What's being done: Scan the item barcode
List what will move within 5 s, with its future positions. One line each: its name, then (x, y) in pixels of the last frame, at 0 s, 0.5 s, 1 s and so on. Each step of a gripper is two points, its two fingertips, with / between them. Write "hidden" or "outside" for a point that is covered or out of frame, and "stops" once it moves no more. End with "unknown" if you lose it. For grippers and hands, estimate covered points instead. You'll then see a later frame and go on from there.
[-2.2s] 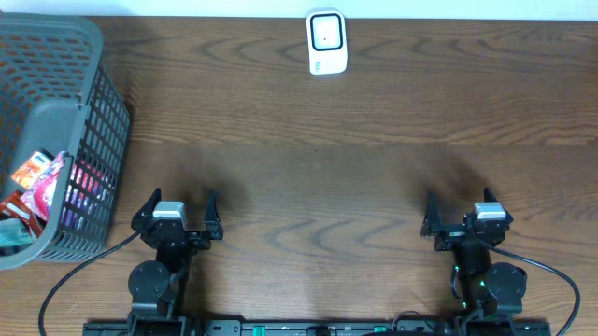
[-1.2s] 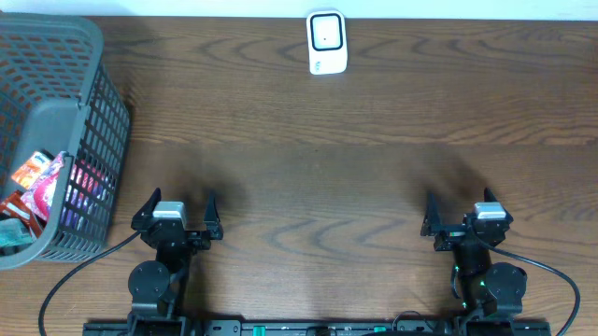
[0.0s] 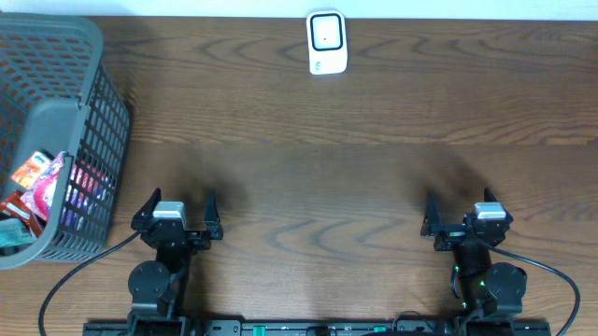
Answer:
robot's left gripper: (161, 190)/(210, 192) (161, 190)/(210, 192) (161, 190)/(211, 192) (181, 188)/(227, 195) (170, 177)/(220, 187) (152, 144)/(210, 154) (125, 105)/(188, 107) (70, 103)/(136, 88) (26, 103)/(81, 69) outside/(3, 90) outside/(14, 102)

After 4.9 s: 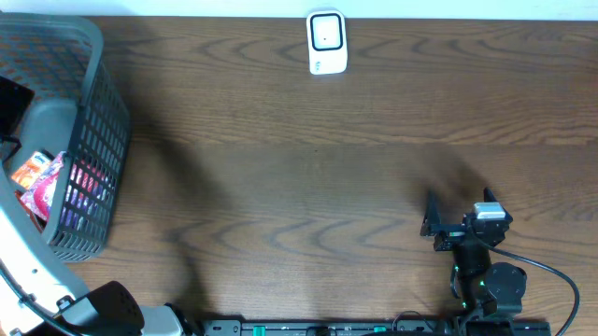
pink and purple pouch: (64, 189) (64, 189) (64, 189) (64, 189) (64, 189) (63, 190) (63, 191) (54, 182) (28, 145) (53, 103) (166, 77)
robot's left gripper: outside/(13, 100) (9, 164)/(40, 119) (28, 175)/(58, 136) (34, 180)/(65, 142) (45, 185)/(75, 151) (62, 191)/(84, 168) (70, 195)/(85, 180) (69, 180)/(71, 179) outside (39, 73)/(41, 71) (182, 80)/(185, 79)

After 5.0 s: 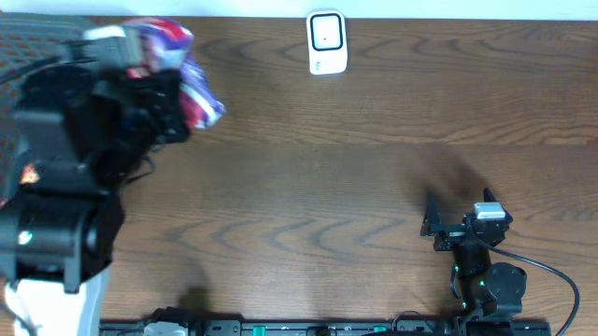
pink and purple pouch: (166, 77) (258, 114) (301, 141) (323, 149) (330, 150) stops
robot's left gripper: (182, 80)/(185, 79) (278, 114)/(280, 114) (309, 138)/(311, 137) (317, 138)/(343, 137) (183, 49)/(220, 34) outside/(33, 69) outside/(1, 92) outside/(8, 133) outside/(20, 155) outside/(30, 166) (9, 222)/(39, 185)

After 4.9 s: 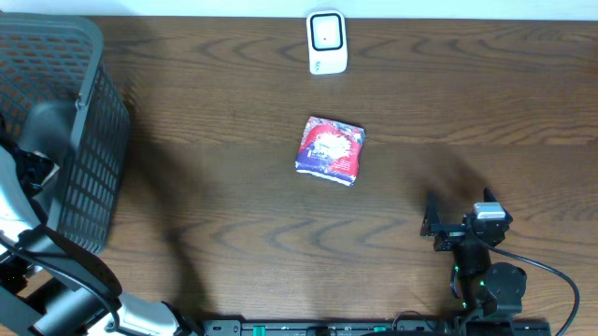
pink and purple pouch: (330, 150) (330, 150) (330, 150) (330, 150) (330, 150) (330, 150) (330, 150) (330, 150) (330, 150) (330, 150) (348, 152)
red-brown snack bar: hidden hidden hidden hidden hidden (43, 63) (147, 61) (235, 81) (264, 117) (282, 146) (308, 161)
robot's left gripper: (5, 221)/(35, 183) (24, 241)/(53, 205) (34, 250)/(60, 217) (45, 239)/(58, 222) (66, 212)/(67, 210) (19, 96)/(20, 94) (184, 72)/(186, 72) (255, 113)/(257, 113) (261, 140)/(263, 140) (278, 165)/(279, 165) (312, 179)/(314, 179)

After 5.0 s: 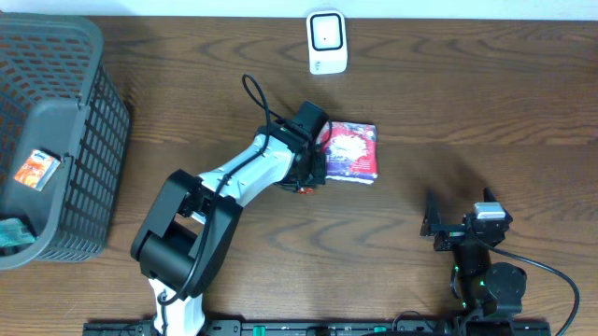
red-brown snack bar: (308, 161) (307, 149) stops
robot's left gripper: (312, 179)/(314, 179) (312, 164)/(313, 164) (287, 158)/(315, 159) (222, 72)/(268, 68) (34, 94)/(78, 61) outside/(1, 103) outside/(15, 172) outside/(2, 194) outside/(19, 200) outside/(20, 205) outside/(2, 212)

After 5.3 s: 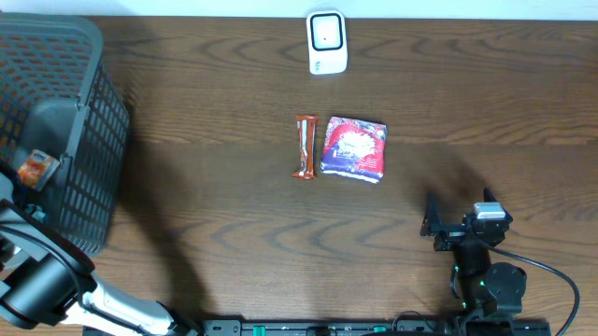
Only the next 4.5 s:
teal packet: (19, 224) (17, 179) (16, 134) (97, 99) (211, 81) (240, 105) (269, 129) (287, 143) stops
robot's left gripper: outside/(2, 224) (16, 225)/(17, 222) outside (85, 71)/(87, 68) (218, 74)/(221, 73) (267, 113)/(270, 113) (274, 129)/(299, 132) (251, 83)/(286, 86) (105, 45)/(148, 35) outside/(20, 60)

